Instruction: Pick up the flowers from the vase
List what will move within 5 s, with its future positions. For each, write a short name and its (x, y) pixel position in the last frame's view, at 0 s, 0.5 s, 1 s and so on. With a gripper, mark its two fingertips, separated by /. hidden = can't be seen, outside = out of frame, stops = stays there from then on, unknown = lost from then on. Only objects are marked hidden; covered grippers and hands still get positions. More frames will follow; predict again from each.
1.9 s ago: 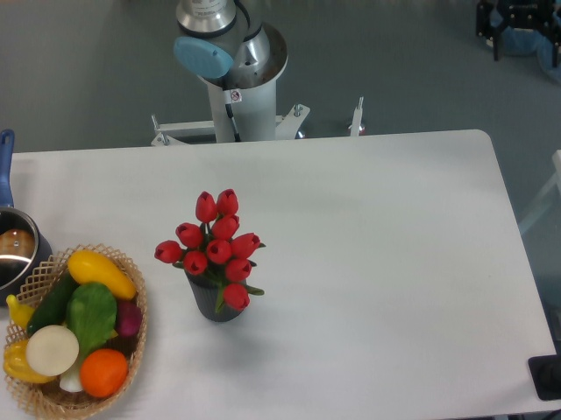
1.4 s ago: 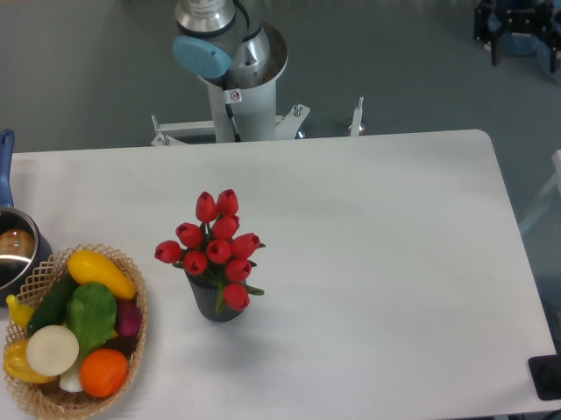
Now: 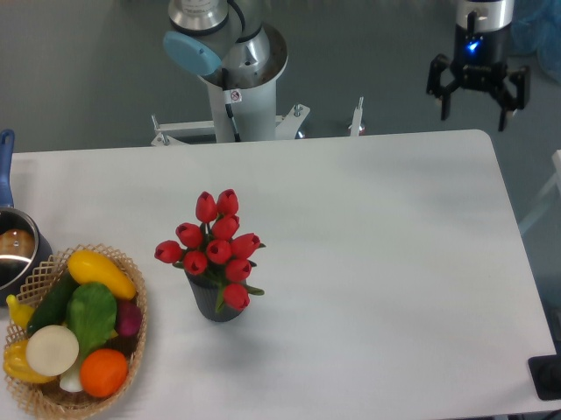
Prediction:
gripper: (500, 127)/(445, 118) (473, 158)/(419, 145) (433, 188)/(380, 170) (404, 209)/(352, 187) (364, 228)/(317, 201) (331, 251)/(289, 220) (302, 261)/(262, 226) (275, 268)/(239, 230) (258, 266)/(224, 228) (236, 267)/(204, 226) (224, 267)/(193, 225)

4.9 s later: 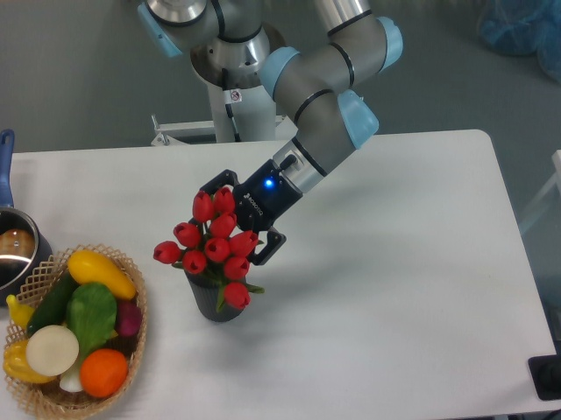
bouquet of red tulips: (213, 249) (206, 249) (199, 249) (194, 249) (200, 245) (208, 238) (214, 226) (208, 213) (200, 197) (195, 184) (190, 171)
gripper: (225, 267)/(194, 225) (220, 268)/(190, 226) (209, 264)/(193, 240) (209, 261)/(198, 247) (215, 261)/(205, 248) (221, 256)/(211, 243) (228, 245)/(216, 232) (218, 233)/(206, 220) (211, 220)/(198, 207) (208, 209)/(195, 196) (203, 200)/(190, 186)

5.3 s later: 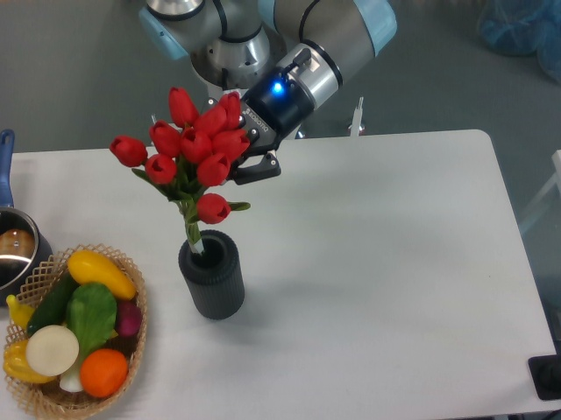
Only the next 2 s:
bouquet of red tulips: (187, 164) (186, 147) (232, 136) (325, 132) (428, 129)
gripper: (199, 194)/(186, 180) (197, 180)/(183, 166) (228, 168)/(212, 154) (343, 162)/(324, 153) (420, 153)/(400, 147)

